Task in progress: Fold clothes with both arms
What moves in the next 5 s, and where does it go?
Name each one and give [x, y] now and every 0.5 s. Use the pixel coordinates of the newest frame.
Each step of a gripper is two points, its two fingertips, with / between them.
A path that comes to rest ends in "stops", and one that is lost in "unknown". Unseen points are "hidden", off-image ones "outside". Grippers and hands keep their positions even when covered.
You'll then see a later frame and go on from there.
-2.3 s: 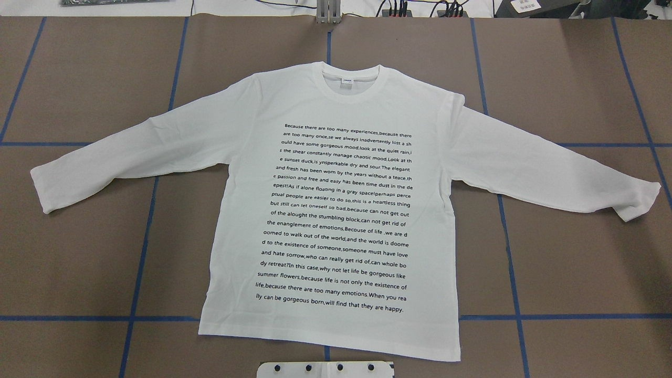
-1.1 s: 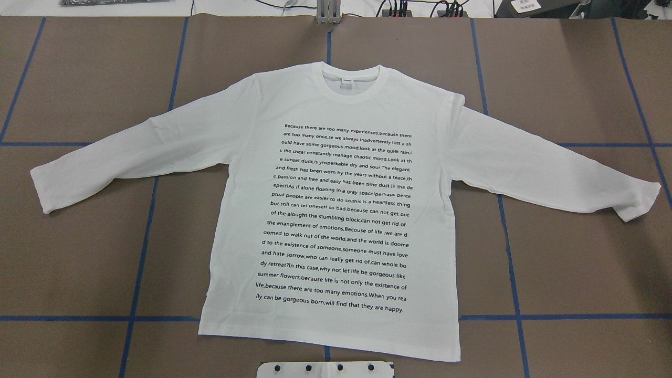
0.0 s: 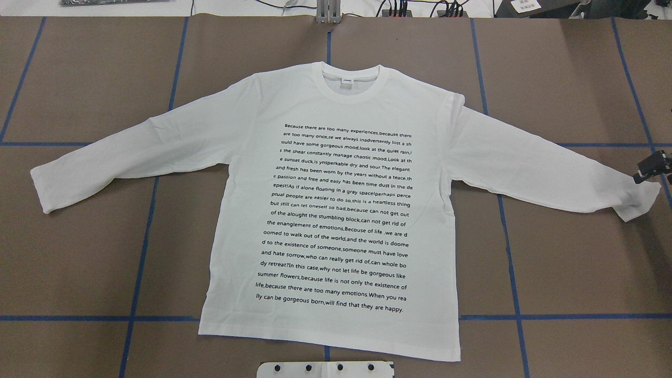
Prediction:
white long-sleeved shirt: [342, 200] [342, 200] [341, 200] [332, 200] [317, 202] [312, 203] stops
robot's left gripper: outside outside outside outside outside outside outside outside outside outside outside/[24, 175]
robot's right gripper: [639, 180]/outside [648, 184]/[655, 184] [632, 167]/[633, 167] [514, 130]/[515, 130] [353, 80]/[354, 80] [265, 94]/[266, 95] [249, 117]/[249, 117] [246, 118]/[250, 122] [229, 91]/[253, 119] [279, 86]/[306, 120] [312, 89]/[339, 122]

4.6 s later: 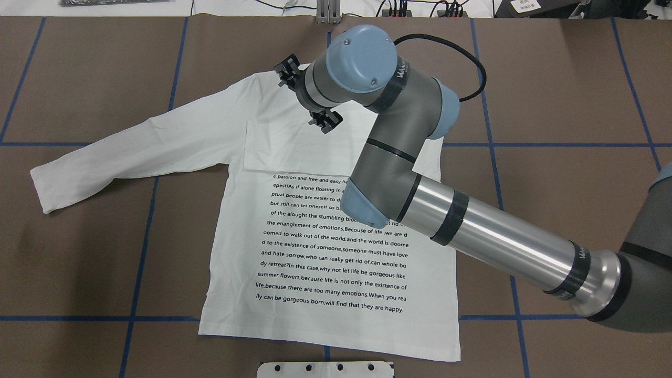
white long-sleeved shirt: [312, 203] [312, 203] [312, 203] [312, 203] [312, 203] [312, 203] [315, 203] [321, 203] [328, 205] [337, 209] [338, 210]
robot's left gripper: outside outside/[29, 175] [19, 175]/[49, 176] [28, 172]/[52, 172] [31, 174]/[49, 174] [44, 171]/[45, 171] [84, 145]/[85, 145] [178, 124]/[179, 124] [315, 130]/[316, 130] [419, 139]/[420, 138] [434, 136]/[435, 135]
robot's right gripper: [285, 86]/[312, 120] [314, 89]/[341, 123] [320, 92]/[346, 125] [320, 93]/[347, 126] [319, 92]/[345, 125] [320, 93]/[347, 126] [367, 92]/[395, 121] [445, 99]/[476, 122] [482, 107]/[515, 127] [504, 117]/[538, 136] [513, 123]/[548, 142]

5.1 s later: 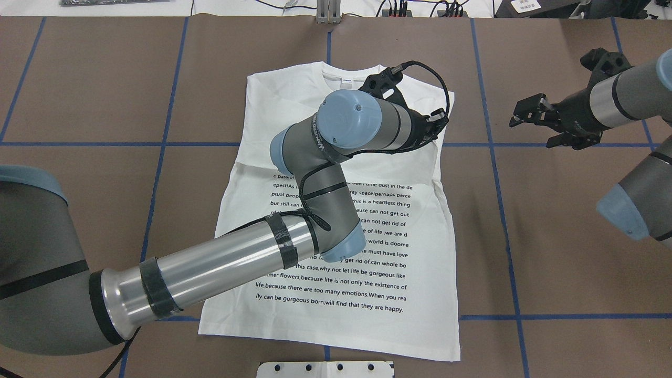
robot's left gripper: [436, 137]/[436, 137] [436, 146]/[459, 132] [398, 153]/[420, 139] [309, 155]/[331, 146] [290, 152]/[312, 143] [290, 153]/[312, 144] [290, 153]/[312, 144] [290, 153]/[312, 144] [277, 173]/[299, 164] [230, 258]/[253, 248] [211, 318]/[235, 307]
robot's right gripper: [514, 124]/[549, 143] [510, 126]/[544, 145] [451, 174]/[484, 196] [416, 269]/[451, 297] [421, 323]/[451, 353] [435, 334]/[463, 362] [439, 340]/[463, 363] [446, 348]/[455, 357] [448, 358]/[449, 358] stops

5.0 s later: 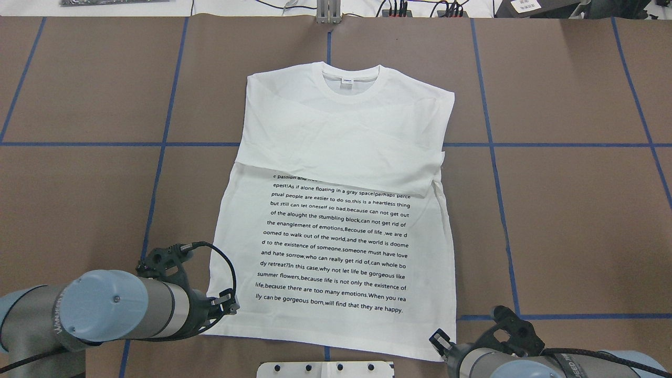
white long-sleeved shirt: [338, 210] [338, 210] [338, 210] [338, 210] [338, 212] [339, 218] [338, 221] [337, 218] [337, 185] [335, 161] [331, 153]
robot's left gripper: [212, 317]/[236, 307] [198, 329]/[221, 319] [192, 331]/[213, 322] [195, 332]/[214, 325] [206, 329]/[206, 329] [213, 350]/[213, 350] outside [216, 311]/[216, 311] [215, 203]/[215, 203] [219, 143]/[219, 143] [215, 111]/[216, 111]
robot's right gripper: [447, 354]/[448, 355] [447, 355]/[447, 355] [446, 355]/[447, 356] [446, 356]/[447, 357] [446, 356]/[446, 357] [453, 356]/[454, 357] [459, 363]/[460, 363] [463, 300]/[464, 301] [456, 216]/[457, 217] [448, 144]/[449, 144] [441, 98]/[442, 98]

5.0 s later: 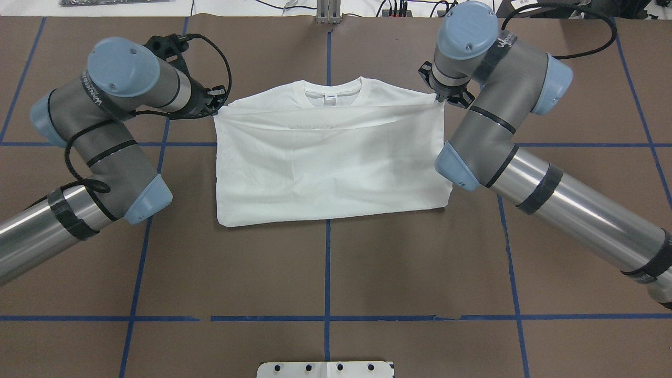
white long-sleeved shirt: [331, 153] [333, 151] [333, 151] [333, 150] [333, 150] [333, 150] [334, 151] [335, 153] [356, 184] [391, 237] [415, 273]
robot's left gripper: [215, 112]/[215, 112] [225, 100]/[225, 100] [227, 99]/[227, 99] [218, 98]/[234, 93] [210, 86]/[228, 81] [205, 87]/[222, 82] [198, 81]/[215, 76] [192, 73]/[209, 69] [195, 70]/[213, 66] [207, 89]/[225, 84] [232, 140]/[252, 130]
robot's right gripper: [441, 98]/[442, 99] [433, 93]/[434, 93] [433, 96]/[434, 97] [431, 86]/[447, 98] [444, 117]/[474, 143] [437, 154]/[465, 181] [434, 167]/[458, 189] [441, 180]/[443, 181] [456, 258]/[457, 259] outside outside

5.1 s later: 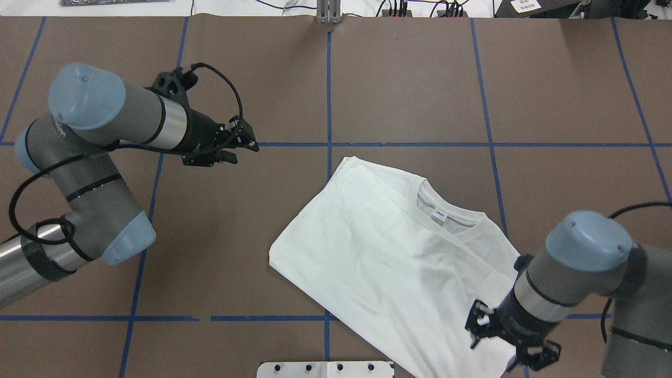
white long-sleeved shirt: [415, 273] [415, 273] [415, 273] [415, 273] [414, 273] [388, 250] [362, 228] [342, 205] [335, 196] stops
robot's left gripper: [239, 163]/[259, 152] [264, 252]/[287, 236] [270, 277]/[292, 261] [270, 271]/[291, 256] [275, 261]/[280, 257] [258, 216]/[258, 216] [256, 132]/[257, 131] [265, 87]/[266, 87] [255, 95]/[274, 87] [249, 103]/[268, 95] [249, 103]/[268, 95]
robot's right gripper: [472, 339]/[502, 358] [428, 171]/[461, 198] [432, 151]/[465, 176] [437, 152]/[470, 177] [437, 152]/[471, 177] [437, 153]/[471, 178] [434, 155]/[468, 180] [421, 162]/[456, 187] [391, 190]/[425, 217] [372, 236]/[401, 266] [375, 258]/[401, 290]

